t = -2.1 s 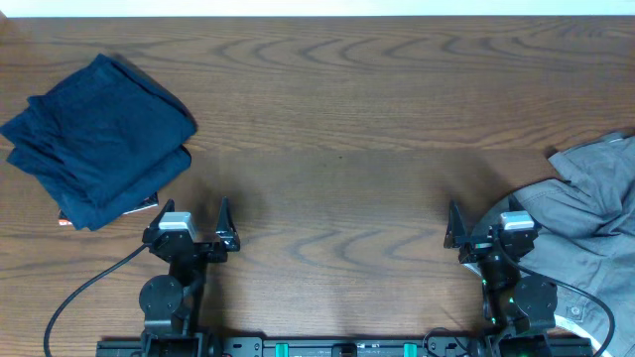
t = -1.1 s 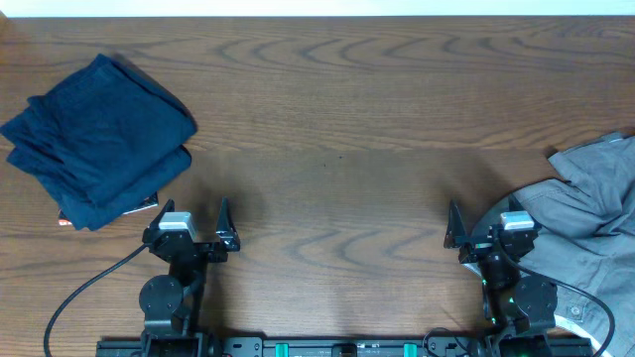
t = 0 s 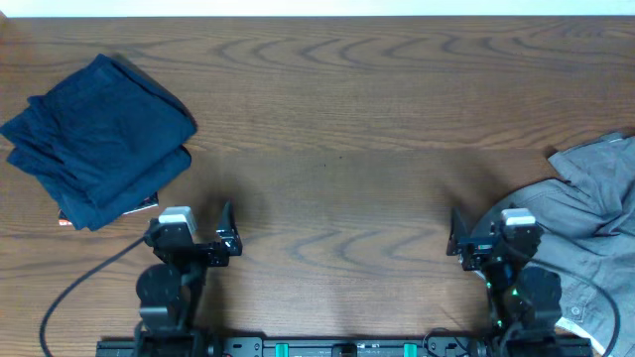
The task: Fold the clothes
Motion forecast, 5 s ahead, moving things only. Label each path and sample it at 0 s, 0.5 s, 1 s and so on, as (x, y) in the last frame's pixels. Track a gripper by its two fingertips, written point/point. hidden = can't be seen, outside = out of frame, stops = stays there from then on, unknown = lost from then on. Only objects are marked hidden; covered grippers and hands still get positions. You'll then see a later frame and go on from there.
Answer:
grey shorts: (580, 236) (580, 236) (580, 236) (558, 222) (477, 170) (466, 167) (466, 167) (463, 166) (406, 153) (375, 147) (375, 147)
robot's left gripper: (180, 206)/(229, 204) (173, 204)/(225, 197) (180, 212)/(230, 204) (181, 209)/(231, 201) (178, 187)/(229, 180) (198, 192)/(241, 176) (272, 201)/(310, 190) (325, 203)/(336, 202) (284, 133)/(286, 133) (240, 192)/(284, 178) (265, 243)/(312, 229)
robot's right gripper: (456, 208)/(510, 206) (461, 218)/(514, 223) (462, 239)/(496, 247) (455, 217)/(455, 217) (346, 178)/(370, 167) (435, 186)/(479, 194) (466, 204)/(513, 219) (466, 205)/(513, 221) (466, 204)/(513, 221) (469, 209)/(514, 231) (479, 214)/(523, 241)

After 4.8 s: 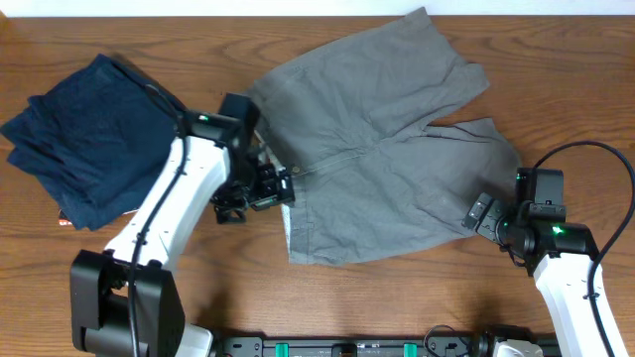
grey shorts: (375, 147) (375, 147) (374, 148) (371, 150) (369, 152) (367, 154) (373, 159) (375, 163) (367, 161) (358, 158) (351, 156)
robot's left gripper: (250, 220)/(296, 207) (278, 261)/(318, 238) (292, 274)/(319, 247) (308, 264)/(310, 262) (293, 265)/(294, 265) (290, 261)/(291, 260) (283, 264)/(284, 263) (273, 249)/(274, 248) (249, 195)/(250, 195) (229, 152)/(235, 147) (216, 173)/(231, 160)
robot's right gripper: (474, 213)/(519, 238) (483, 216)/(527, 245) (483, 216)/(527, 244) (483, 218)/(527, 247) (480, 217)/(522, 247) (483, 230)/(495, 240) (504, 244)/(504, 244) (534, 202)/(534, 202) (483, 112)/(483, 112) (439, 87)/(455, 90) (438, 110)/(457, 115)

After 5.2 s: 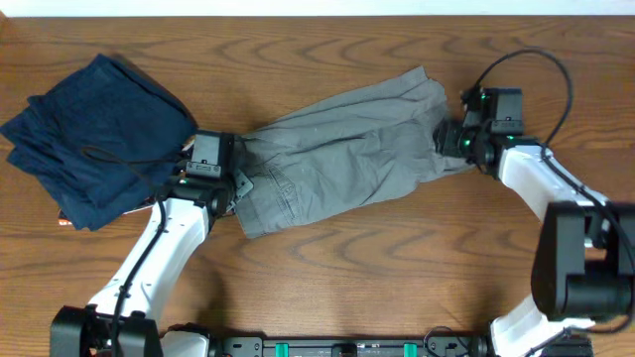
grey shorts: (349, 156) (373, 169) (385, 174) (385, 174) (385, 173) (386, 172) (390, 172) (388, 174) (358, 175) (342, 174) (352, 174)
robot's left gripper: (223, 193)/(240, 179) (224, 208)/(244, 193) (246, 188)/(271, 174) (278, 201)/(304, 192) (279, 201)/(305, 192) (246, 177)/(284, 164) (270, 178)/(298, 169) (289, 202)/(290, 202) (279, 158)/(280, 158) stops
robot's right gripper: (437, 136)/(457, 139) (469, 191)/(489, 197) (471, 166)/(497, 176) (453, 164)/(473, 169) (450, 108)/(474, 115) (463, 143)/(499, 152) (466, 171)/(505, 181) (435, 180)/(443, 181) (348, 210)/(353, 209) (322, 208)/(337, 203) (433, 190)/(453, 191)

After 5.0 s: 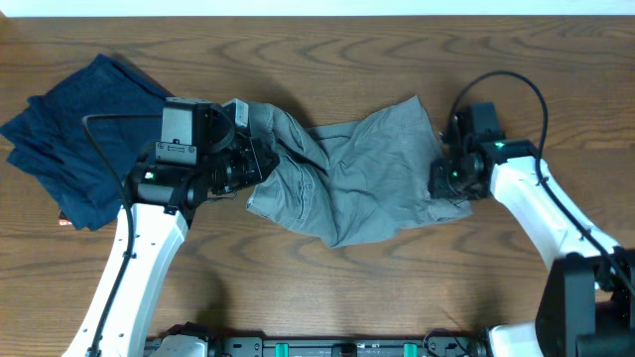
grey shorts: (352, 174) (352, 174) (355, 176) (365, 184) (365, 184) (366, 185) (368, 185) (364, 181) (364, 182) (360, 180) (298, 143)
robot's left gripper: (276, 159)/(277, 158) (297, 146)/(300, 146) (360, 161)/(362, 160) (349, 129)/(370, 126) (309, 116)/(331, 111) (304, 151)/(326, 146) (308, 210)/(319, 209) (297, 143)/(341, 143) (306, 142)/(340, 147) (347, 160)/(348, 160) (256, 101)/(257, 101)
robot's right gripper: (431, 187)/(451, 188) (413, 208)/(431, 208) (383, 221)/(401, 220) (415, 212)/(441, 215) (378, 165)/(401, 163) (399, 237)/(420, 238) (417, 183)/(449, 185) (412, 176)/(448, 174) (411, 183)/(447, 181) (411, 187)/(448, 184) (433, 177)/(474, 179)

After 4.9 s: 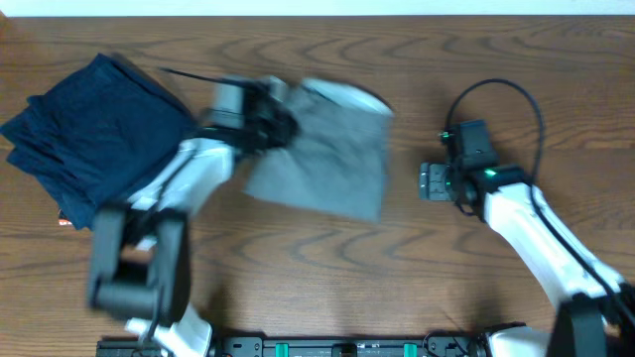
grey shorts: (325, 149) (119, 104) (108, 125) (109, 127) (107, 128) (98, 133) (98, 136) stops
robot's left gripper: (283, 117)/(284, 117) (69, 99)/(75, 95) (10, 153)/(41, 113) outside/(27, 74) (39, 98)/(65, 72) (37, 161)/(57, 123) (23, 115)/(47, 81) (196, 119)/(235, 104) (218, 212)/(266, 209) (187, 208)/(241, 209) (175, 221)/(231, 223)
robot's right gripper: (428, 178)/(468, 180) (437, 178)/(480, 181) (436, 181)/(478, 184) (436, 183)/(478, 186) (436, 184)/(478, 187) (437, 188)/(479, 191) (430, 189)/(479, 193) (421, 171)/(467, 175) (448, 214)/(495, 228) (475, 201)/(527, 211) (475, 228)/(527, 239)

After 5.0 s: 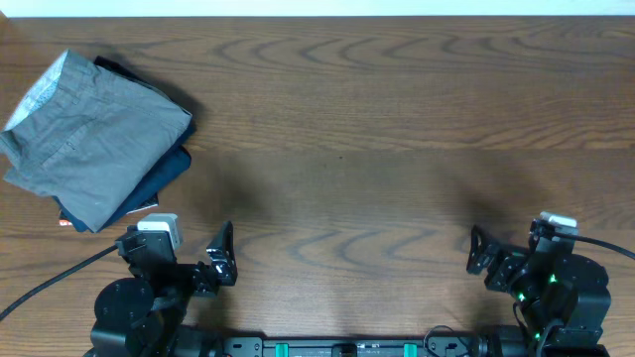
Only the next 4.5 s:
robot's left gripper: (175, 221)/(231, 223) (175, 221)/(231, 224) (175, 221)/(231, 224) (175, 221)/(231, 224) (175, 221)/(231, 224) (165, 227)/(221, 225) (167, 228)/(215, 218) (164, 206)/(213, 198) stops
robot's right gripper: (475, 228)/(527, 239) (472, 244)/(524, 255) (467, 200)/(522, 198) (461, 200)/(516, 195) stops

